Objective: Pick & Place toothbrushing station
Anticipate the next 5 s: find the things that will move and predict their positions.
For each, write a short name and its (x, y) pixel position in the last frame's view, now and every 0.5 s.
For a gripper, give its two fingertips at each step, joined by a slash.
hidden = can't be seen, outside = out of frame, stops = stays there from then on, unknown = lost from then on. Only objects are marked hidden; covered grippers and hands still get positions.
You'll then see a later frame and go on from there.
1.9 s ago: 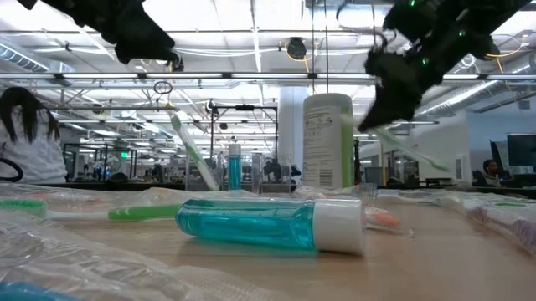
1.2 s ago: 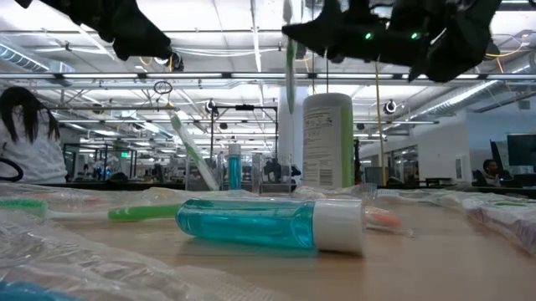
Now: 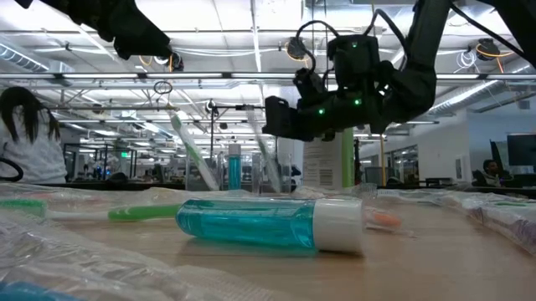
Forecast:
wrapped blue toothbrush: (412, 197) (412, 197) (412, 197) (412, 197) (412, 197) (412, 197) (413, 197) (413, 197) (402, 181) (380, 143) (358, 106)
robot's left gripper: (172, 55)/(170, 43) (170, 58)/(167, 47) (170, 58)/(167, 47) (170, 58)/(167, 47) (170, 58)/(167, 47) (175, 48)/(172, 35) outside outside outside outside (184, 53)/(186, 43)
robot's right gripper: (264, 131)/(272, 132) (274, 74)/(282, 76) (321, 62)/(322, 69) (379, 124)/(380, 127) (406, 147)/(405, 148) (426, 199)/(423, 197) (424, 207)/(423, 206) (406, 195)/(406, 195) (386, 172)/(386, 172) (341, 94)/(341, 94) (340, 92)/(340, 92)

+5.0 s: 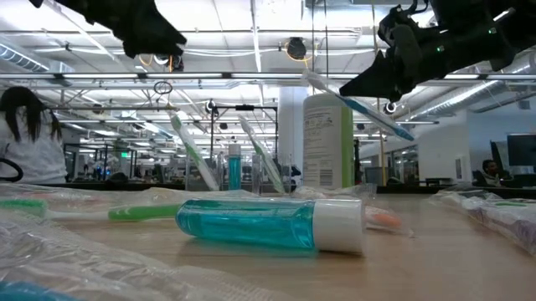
wrapped blue toothbrush: (358, 106) (351, 91) (343, 75) (335, 60) (321, 47) (307, 45) (293, 44) (283, 44) stops
robot's left gripper: (184, 53)/(186, 43) (200, 13)/outside (202, 30)/(199, 16) (203, 24)/(198, 8) outside (232, 44)/(228, 28) (259, 43)/(257, 26) (262, 29)/(260, 11) (264, 19)/(261, 0) (263, 14)/(262, 5) (262, 12)/(262, 10)
robot's right gripper: (340, 92)/(340, 92) (340, 93)/(340, 93) (339, 87)/(339, 87) (320, 28)/(320, 28) (308, 21)/(308, 21) (300, 12)/(300, 12) (280, 6)/(280, 6) (264, 14)/(264, 14) (264, 20)/(264, 20) (264, 15)/(264, 15) (265, 11)/(265, 12)

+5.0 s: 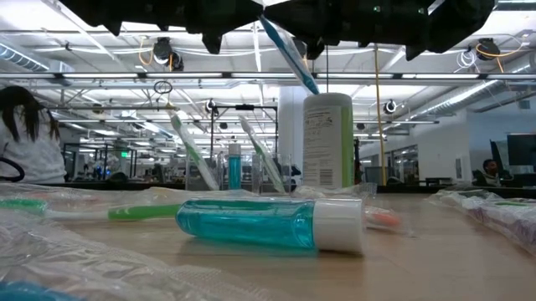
wrapped blue toothbrush: (282, 47) (277, 55) (257, 57) (237, 58) (214, 75) (209, 96) (203, 109) (197, 116) (201, 121) (205, 128) (206, 136)
robot's left gripper: (262, 12)/(262, 10) (261, 21)/(261, 21) (260, 24)/(260, 22) (235, 29)/(235, 28) (204, 53)/(205, 52) (206, 86)/(207, 86) (199, 84)/(200, 83) (197, 90)/(198, 89) (200, 96)/(201, 94) (197, 101)/(199, 99) (198, 116)/(199, 115)
robot's right gripper: (265, 11)/(265, 12) (288, 27)/(284, 38) (339, 58)/(333, 69) (336, 54)/(330, 64) (302, 30)/(303, 36) (304, 41)/(306, 46) (308, 28)/(307, 37) (356, 89)/(350, 97) (325, 60)/(323, 64) (310, 32)/(313, 37) (310, 33)/(313, 38)

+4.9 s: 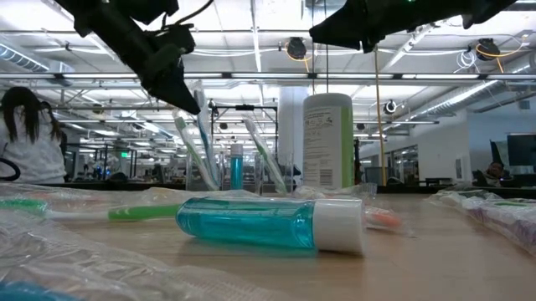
wrapped blue toothbrush: (207, 135) (203, 138) (200, 140) stops
robot's left gripper: (198, 114)/(199, 114) (196, 118)/(198, 117) (186, 126)/(187, 127) (184, 128)/(186, 130) (163, 105)/(163, 105) (149, 107)/(151, 105) (165, 93)/(165, 89) (163, 103)/(162, 97) stops
robot's right gripper: (310, 32)/(313, 38) (310, 32)/(313, 36) (310, 32)/(313, 36) (310, 32)/(313, 36) (316, 42)/(318, 47) (362, 83)/(356, 93) (397, 115)/(390, 126) (356, 111)/(355, 117) (319, 154)/(325, 157) (315, 194)/(325, 196) (304, 186)/(315, 190)

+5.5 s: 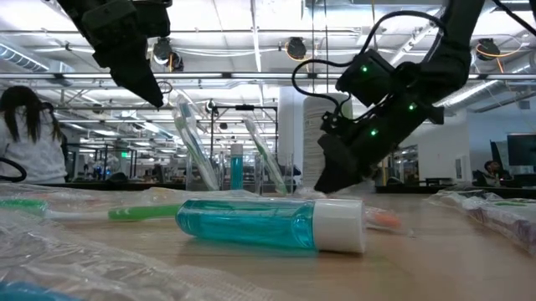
wrapped orange toothbrush: (342, 196) (368, 175) (327, 104) (296, 107) (265, 111) (268, 117) (265, 130) (268, 148) (263, 151) stops
robot's right gripper: (315, 197)/(322, 198) (333, 162)/(333, 162) (300, 79)/(300, 79) (275, 54)/(275, 54) (256, 85)/(256, 85) (259, 88)/(259, 88) (254, 102)/(254, 102) (261, 124)/(261, 124) (268, 122)/(274, 120) (297, 105)/(301, 107) (340, 88)/(336, 97)

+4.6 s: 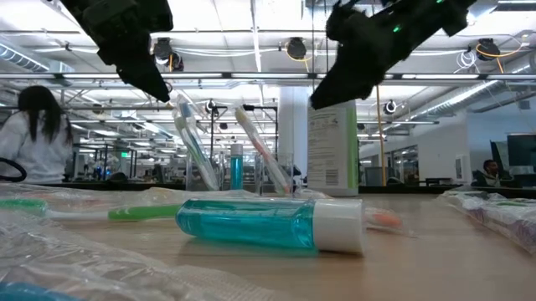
robot's left gripper: (169, 101)/(167, 94) (152, 106)/(146, 96) (81, 125)/(59, 115) (20, 141)/outside outside (17, 178)/outside (77, 171)/(65, 175) (198, 152)/(191, 151) (201, 203)/(195, 209) (195, 209)/(192, 210) (217, 168)/(217, 168)
robot's right gripper: (312, 101)/(314, 106) (343, 89)/(338, 97) (345, 89)/(338, 97) (344, 89)/(338, 97) (336, 91)/(332, 97) (335, 98)/(331, 103) (326, 102)/(323, 106) (324, 103)/(322, 107) (320, 97)/(318, 101) (302, 81)/(302, 88) (275, 122)/(276, 128)

